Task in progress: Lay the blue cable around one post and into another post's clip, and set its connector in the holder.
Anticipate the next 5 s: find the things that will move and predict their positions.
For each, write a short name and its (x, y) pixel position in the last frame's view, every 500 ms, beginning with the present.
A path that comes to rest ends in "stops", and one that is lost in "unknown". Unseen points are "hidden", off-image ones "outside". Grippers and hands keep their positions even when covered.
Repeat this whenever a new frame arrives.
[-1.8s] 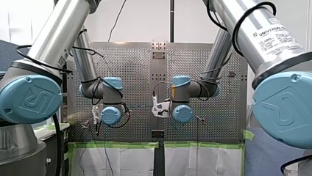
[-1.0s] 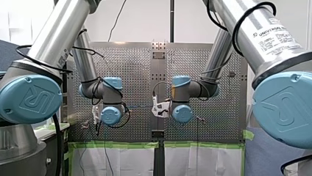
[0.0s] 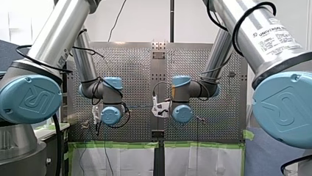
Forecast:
robot's left gripper: (123, 107) (123, 107) (123, 107) (123, 107) (123, 107) (124, 110) (125, 109) (125, 102) (128, 94) (129, 100) (127, 108)
robot's right gripper: (169, 104) (169, 104) (169, 104) (165, 113) (163, 117) (163, 117) (163, 117) (163, 117) (163, 117) (165, 115) (173, 101)

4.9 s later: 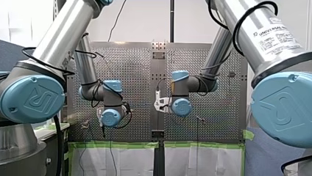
blue cable: (124, 109) (125, 108) (124, 103) (122, 96) (118, 88) (113, 80) (106, 74) (100, 70) (96, 70) (92, 71) (87, 70)
robot's left gripper: (127, 107) (128, 106) (127, 101) (124, 93) (119, 86) (113, 74) (109, 57) (105, 48) (102, 43) (98, 41) (92, 39)
robot's right gripper: (173, 103) (170, 93) (170, 81) (167, 78) (162, 72) (159, 67) (155, 61) (152, 56) (147, 53) (143, 51) (141, 48)

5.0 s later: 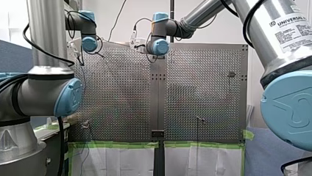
blue cable: (87, 70) (85, 70) (85, 70) (84, 71) (85, 73) (86, 75) (88, 76) stops
robot's left gripper: (92, 39) (88, 38) (87, 42) (85, 46) (85, 52) (87, 58) (93, 61) (92, 59) (90, 60) (83, 63) (88, 63)
robot's right gripper: (141, 48) (141, 46) (143, 47) (144, 48) (144, 51) (146, 53) (146, 55) (150, 59) stops

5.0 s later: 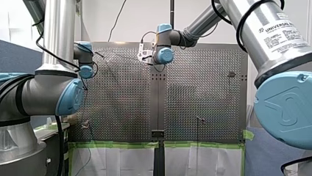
blue cable: (89, 76) (90, 76) (91, 76) (91, 74) (93, 71) (98, 66) (105, 62) (111, 62) (116, 64) (120, 67) (124, 72)
robot's left gripper: (89, 63) (92, 64) (90, 64) (90, 64) (92, 71) (92, 75) stops
robot's right gripper: (150, 60) (151, 61) (153, 61) (154, 63) (160, 68) (173, 76) (185, 84) (199, 91) (207, 97) (211, 108) (223, 128)

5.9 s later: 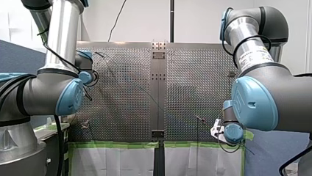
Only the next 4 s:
robot's left gripper: (93, 76) (93, 76) (93, 77) (92, 77) (91, 78) (86, 85) (88, 86) (89, 79) (89, 76)
robot's right gripper: (231, 141) (227, 137) (226, 120) (231, 127) (230, 128) stops

